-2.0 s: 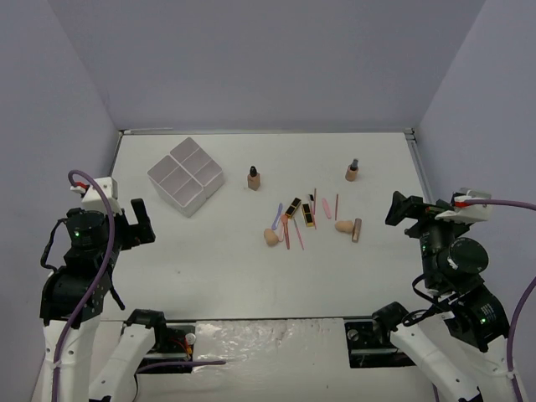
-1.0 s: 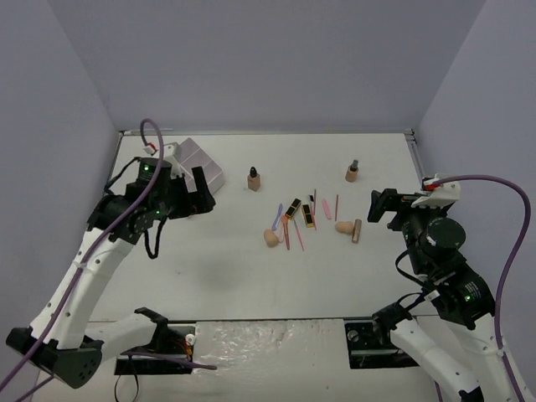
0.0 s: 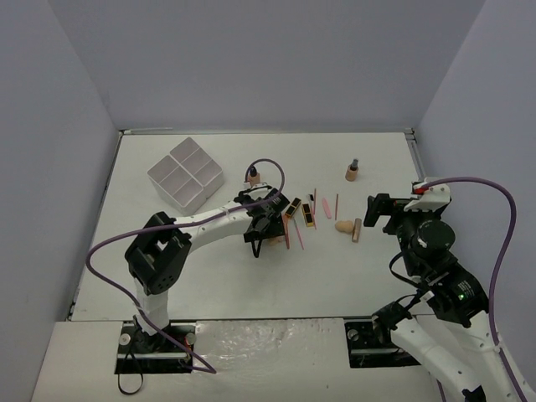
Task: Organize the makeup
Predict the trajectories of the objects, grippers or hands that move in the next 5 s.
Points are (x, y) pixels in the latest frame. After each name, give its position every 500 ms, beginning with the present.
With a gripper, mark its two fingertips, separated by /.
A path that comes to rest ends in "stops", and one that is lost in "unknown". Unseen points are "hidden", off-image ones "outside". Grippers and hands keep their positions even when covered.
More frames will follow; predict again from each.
beige makeup sponge: (271, 237) (271, 237) (270, 232) hidden (191, 145) (190, 148) hidden hidden hidden hidden hidden
left gripper: (265, 239)/(282, 234) (268, 237)/(279, 233) (249, 218)/(260, 213) (201, 173)/(211, 167) (184, 154)/(193, 145) (182, 155)/(192, 146) (185, 159)/(198, 143) (186, 161)/(201, 141) (185, 158)/(197, 142) (183, 156)/(193, 143) (183, 159)/(193, 146)
right gripper: (367, 225)/(386, 233) (368, 230)/(388, 238) (366, 230)/(385, 237) (357, 226)/(376, 231) (351, 223)/(370, 226) (347, 222)/(366, 224) (346, 222)/(365, 224) (345, 221)/(364, 223) (342, 219)/(361, 222) stops

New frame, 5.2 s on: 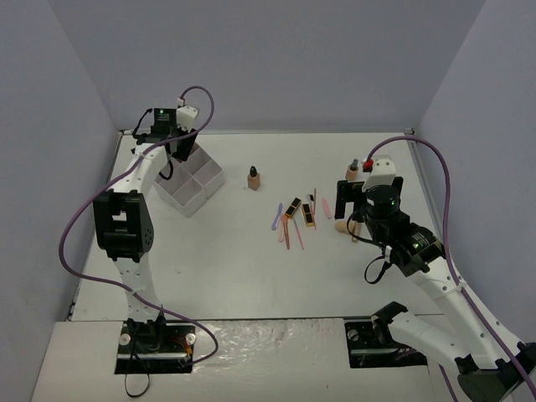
beige makeup sponge: (344, 226) (344, 226) (344, 226) (344, 226) (344, 226) (344, 226) (344, 226) (329, 211) (300, 186) (291, 189) (286, 190)
left gripper: (183, 161)/(193, 147) (184, 164)/(196, 147) (170, 136)/(185, 125) (155, 108)/(174, 104) (154, 144)/(173, 141) (169, 163)/(188, 161) (182, 172)/(201, 171) (203, 177)/(222, 177) (231, 178)/(248, 177) (261, 198)/(274, 192) (276, 203)/(286, 197)
right gripper: (338, 219)/(358, 222) (337, 219)/(356, 222) (337, 219)/(355, 223) (337, 220)/(354, 224) (334, 224)/(352, 230) (333, 224)/(350, 230) (336, 223)/(349, 229) (326, 209)/(336, 216) (304, 185)/(311, 194) (294, 189)/(300, 196) (288, 191)/(295, 197)

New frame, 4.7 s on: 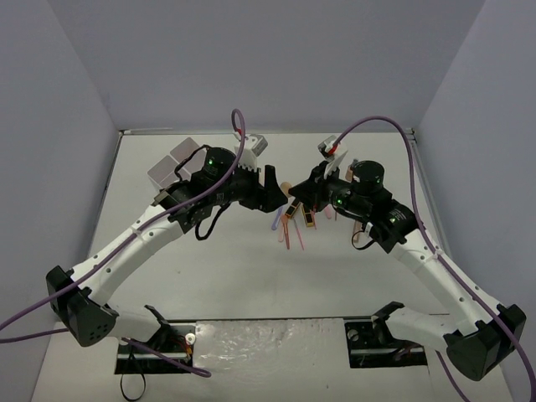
beige makeup sponge: (286, 190) (286, 189) (281, 188) (227, 161) (195, 148) (187, 147) (186, 148) (186, 151) (186, 156) stops
left gripper: (275, 207)/(286, 199) (277, 200)/(286, 195) (271, 199)/(278, 193) (220, 172)/(227, 163) (188, 157)/(195, 148) (180, 155)/(187, 146) (180, 155)/(187, 146) (180, 156)/(189, 146) (180, 156)/(191, 143) (177, 156)/(189, 145) (170, 157)/(186, 151)
right gripper: (289, 191)/(296, 197) (287, 192)/(294, 197) (281, 196)/(300, 213) (299, 192)/(312, 212) (305, 193)/(316, 214) (305, 195)/(316, 215) (306, 195)/(317, 215) (306, 195)/(317, 216) (305, 196)/(316, 216) (305, 202)/(317, 218) (306, 213)/(321, 220)

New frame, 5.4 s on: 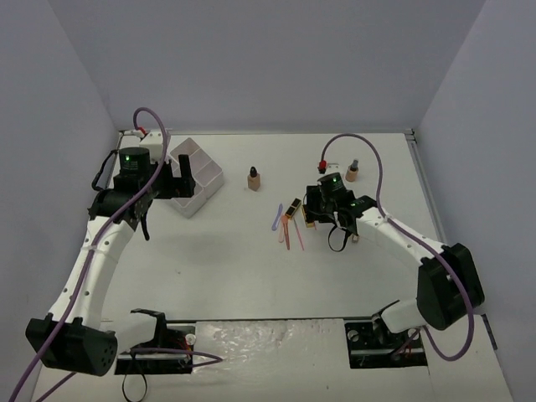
black and gold lipstick: (307, 215) hidden hidden hidden hidden (272, 197) (264, 199) (264, 199) (250, 195) (212, 180) (173, 162)
left gripper: (165, 158)/(183, 155) (163, 174)/(181, 168) (163, 176)/(182, 170) (172, 175)/(190, 170) (208, 179)/(226, 173) (246, 184)/(264, 178) (254, 189)/(273, 182) (259, 193)/(271, 186) (245, 190)/(256, 184) (208, 178)/(218, 173) (169, 164)/(180, 159)
right gripper: (307, 221)/(323, 222) (304, 227)/(320, 227) (303, 225)/(315, 225) (303, 221)/(315, 221) (291, 212)/(301, 210) (274, 207)/(282, 202) (267, 210)/(275, 204) (265, 209)/(274, 203) (262, 214)/(276, 224) (265, 216)/(281, 236) (277, 219)/(292, 235)

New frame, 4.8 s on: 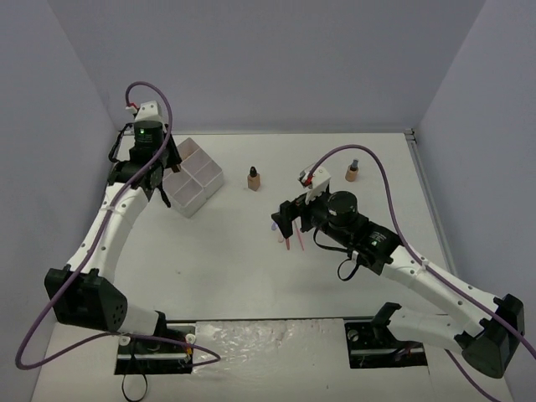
left gripper: (169, 164)/(180, 160) (168, 163)/(179, 157) (168, 162)/(178, 154) (168, 164)/(178, 156) (166, 165)/(181, 154) (172, 162)/(193, 151) (224, 173)/(245, 170) (285, 192)/(303, 197) (287, 207)/(303, 212) (288, 207)/(300, 211) (286, 200)/(296, 203)
right gripper: (272, 216)/(286, 237) (284, 222)/(301, 231) (296, 228)/(316, 225) (297, 230)/(317, 226) (297, 233)/(317, 228) (299, 232)/(320, 228) (311, 233)/(331, 231) (325, 234)/(346, 234) (334, 239)/(354, 241) stops

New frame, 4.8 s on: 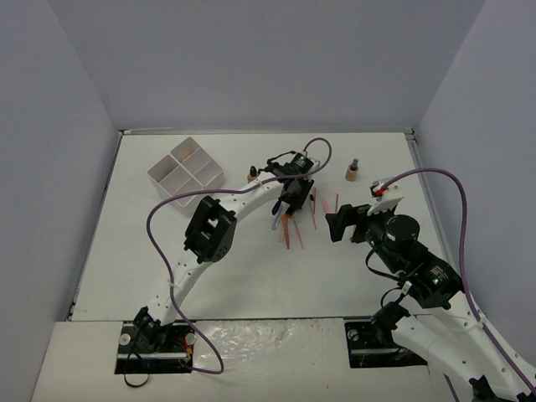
black and gold lipstick: (292, 207) (288, 188) hidden hidden (167, 168) hidden hidden hidden hidden hidden hidden
left gripper: (288, 206)/(298, 209) (283, 189)/(293, 192) (233, 158)/(243, 159) (183, 162)/(192, 162) (166, 171)/(175, 173) (162, 168)/(174, 172) (159, 166)/(174, 170) (156, 164)/(173, 169) (137, 143)/(157, 138) (144, 162)/(162, 157) (153, 166)/(171, 160)
right gripper: (335, 241)/(355, 242) (336, 239)/(356, 241) (333, 236)/(353, 236) (328, 234)/(348, 234) (325, 234)/(345, 234) (325, 229)/(344, 231) (324, 225)/(343, 228) (324, 220)/(343, 225) (337, 218)/(355, 226) (337, 224)/(358, 234) (345, 228)/(358, 234)

